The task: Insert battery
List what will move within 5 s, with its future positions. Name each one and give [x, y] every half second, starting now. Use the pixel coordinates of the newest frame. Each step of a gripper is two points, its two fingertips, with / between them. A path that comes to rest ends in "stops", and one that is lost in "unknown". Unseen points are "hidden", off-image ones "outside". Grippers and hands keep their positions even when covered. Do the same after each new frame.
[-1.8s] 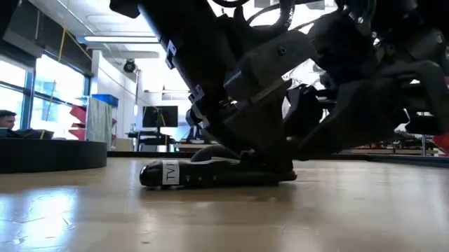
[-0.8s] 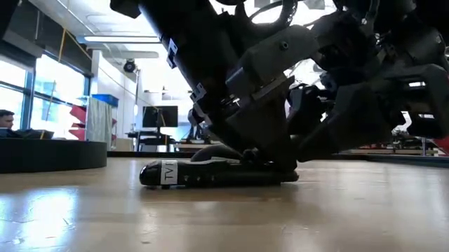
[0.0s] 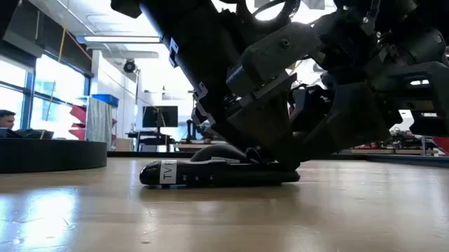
black battery cover: [281, 146] [281, 146] [281, 146] [281, 146] [280, 146] [269, 149] [263, 151] [265, 152] [265, 155] [263, 162] [269, 167]
left gripper: [296, 169]/[272, 166] [297, 169]/[272, 166] [292, 156]/[266, 153] [273, 137]/[247, 136] [204, 114]/[190, 116] [159, 159]/[159, 155] [142, 185]/[149, 178] [152, 184]/[158, 178] stops
right gripper: [298, 155]/[288, 139] [298, 155]/[288, 138] [297, 154]/[287, 138] [296, 154]/[285, 138] [295, 155]/[280, 139] [282, 158]/[269, 143] [276, 160]/[264, 145] [279, 161]/[268, 145] [280, 167]/[267, 150] [275, 177]/[263, 157] [270, 177]/[255, 158]

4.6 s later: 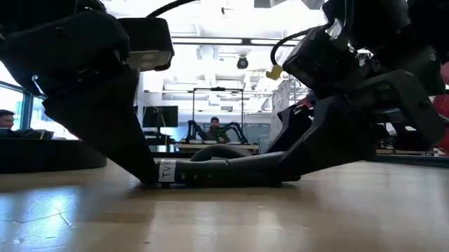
black TV remote: [220, 173] [220, 173] [220, 173] [220, 173] [220, 173] [220, 173] [220, 173] [220, 173] [226, 168] [226, 167] [234, 149]
black battery cover: [263, 163] [271, 168] [271, 168] [270, 169] [267, 169] [264, 170] [264, 170] [264, 170] [265, 170] [264, 165] [270, 145]
left gripper: [150, 185]/[156, 178] [152, 185]/[159, 178] [142, 184]/[151, 175] [131, 182]/[142, 172] [137, 181]/[147, 172] [141, 168]/[150, 162] [104, 146]/[116, 143] [123, 178]/[136, 169] [159, 179]/[167, 169] [171, 178]/[180, 168] [159, 136]/[167, 132]
right gripper: [275, 178]/[263, 158] [269, 176]/[253, 157] [266, 170]/[255, 157] [264, 164]/[256, 156] [257, 160]/[251, 154] [246, 144]/[242, 138] [248, 135]/[242, 128] [258, 171]/[249, 156] [267, 182]/[256, 163] [269, 183]/[261, 161] [277, 155]/[274, 140]

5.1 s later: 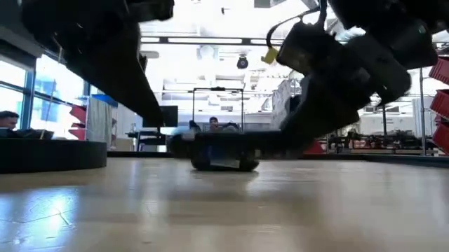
black TV remote: [236, 144] [235, 165] [269, 162] [269, 165] [269, 169] [269, 172] [268, 172] [268, 172] [268, 172] [268, 172] [278, 169]
black battery cover: [272, 140] [269, 160] [307, 166] [307, 167] [307, 168] [305, 169] [304, 169] [304, 169] [304, 169] [304, 169] [312, 165]
left gripper: [156, 126]/[163, 122] [161, 173]/[168, 167] [189, 167]/[196, 160] [189, 173]/[196, 167] [188, 180]/[196, 173] [187, 183]/[196, 177] [185, 180]/[193, 174] [165, 152]/[172, 146] [124, 90]/[130, 83] [117, 91]/[124, 83] [115, 92]/[122, 84]
right gripper: [279, 148]/[277, 134] [279, 175]/[268, 155] [276, 175]/[267, 157] [284, 170]/[275, 156] [292, 165]/[283, 155] [290, 162]/[283, 154] [273, 126]/[268, 120] [246, 131]/[240, 124] [221, 166]/[214, 157] [219, 179]/[216, 166] [231, 181]/[229, 166]

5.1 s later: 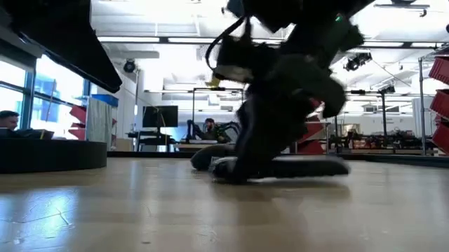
black TV remote: [280, 168] [326, 86] [351, 110] [349, 109] [340, 101] [333, 101] [330, 96] [350, 89] [354, 91] stops
black battery cover: [314, 165] [352, 92] [374, 120] [365, 122] [352, 115] [341, 117] [331, 116] [345, 110] [350, 113] stops
left gripper: [114, 92]/[122, 84] [129, 87]/[136, 72] [249, 104]/[264, 87] [325, 119]/[326, 105] [338, 111]/[327, 100] [335, 102]/[323, 92] [344, 97]/[327, 90] [366, 93]/[345, 88] [373, 94]/[350, 89] stops
right gripper: [234, 181]/[232, 165] [286, 80]/[284, 66] [315, 97]/[313, 84] [322, 95]/[319, 83] [319, 88]/[316, 75] [316, 86]/[313, 73] [319, 71]/[318, 55] [343, 42]/[352, 18] [348, 44]/[359, 22] [347, 46]/[358, 25] [347, 46]/[359, 29]

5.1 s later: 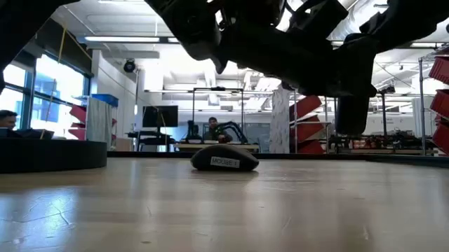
black TV remote: [356, 88] [361, 114] [359, 122] [351, 118] [372, 120] [401, 124] [429, 129] hidden hidden hidden [345, 161]
black battery cover: [352, 112] [359, 139] [357, 148] [350, 146] [372, 147] [400, 148] [429, 150] hidden hidden hidden [363, 160]
left gripper: [376, 92]/[351, 87] [383, 119]/[358, 112] [381, 126]/[357, 120] [386, 104]/[361, 100] [336, 91]/[318, 87] [272, 81]/[264, 77] [208, 72]/[209, 68] [190, 94]/[194, 90] [205, 108]/[210, 104] [235, 113]/[241, 109] [201, 122]/[205, 118]
right gripper: [347, 46]/[360, 29] [347, 71]/[355, 51] [343, 80]/[351, 59] [340, 77]/[343, 58] [361, 91]/[361, 75] [389, 110]/[386, 98] [417, 129]/[410, 120] outside outside outside [411, 150]/[403, 145]

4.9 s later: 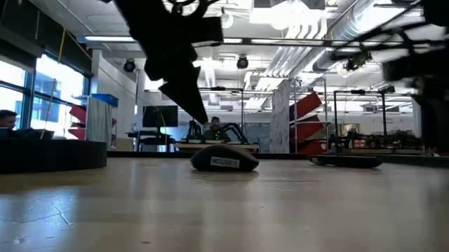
black TV remote: [345, 161] [344, 162] [345, 162] [388, 163] [399, 164] [410, 164] [422, 165] [429, 166] stops
black battery cover: [364, 160] [360, 160] [360, 160] [378, 161] [381, 162] [395, 162] [412, 163] [423, 164] stops
black computer mouse: [224, 158] [224, 158] [224, 158] [224, 158] [224, 158] [233, 158] [244, 159] [250, 159] stops
left gripper: [203, 124]/[207, 120] [193, 113]/[199, 109] [194, 107]/[203, 101] [169, 93]/[174, 89] [175, 146]/[180, 142] [163, 137]/[168, 132] [145, 109]/[150, 103] [134, 84]/[137, 77] [133, 66]/[134, 55] [132, 47]/[130, 34] [131, 36]/[128, 21]
right gripper: [435, 154]/[427, 148] [313, 134]/[309, 130] [304, 164]/[300, 160] [325, 149]/[320, 144] [348, 141]/[343, 137] [359, 146]/[354, 141] [367, 153]/[362, 148] [368, 146]/[359, 139] [359, 119]/[342, 109] [351, 91]/[325, 80] [346, 75]/[314, 62]

